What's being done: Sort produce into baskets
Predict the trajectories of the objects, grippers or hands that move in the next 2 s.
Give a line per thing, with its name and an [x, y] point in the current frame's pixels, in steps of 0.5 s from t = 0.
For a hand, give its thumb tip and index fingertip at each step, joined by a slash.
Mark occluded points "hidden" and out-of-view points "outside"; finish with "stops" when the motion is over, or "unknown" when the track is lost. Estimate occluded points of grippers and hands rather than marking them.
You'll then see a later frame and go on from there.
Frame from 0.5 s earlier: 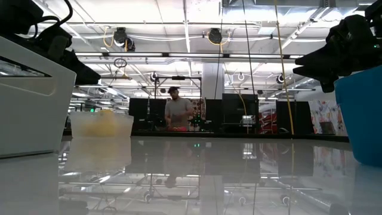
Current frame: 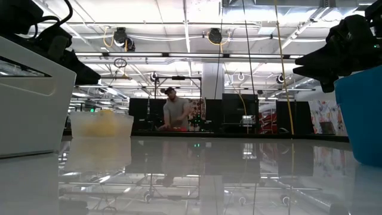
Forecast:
hand on the left: [160, 128]/[158, 129] [173, 126]/[172, 128] [171, 126]/[169, 128] [173, 121]/[174, 123] [187, 111]/[189, 112]
hand on the right: [173, 124]/[171, 126] [176, 125]/[175, 128] [181, 125]/[180, 127] [184, 121]/[184, 123] [186, 115]/[188, 116]

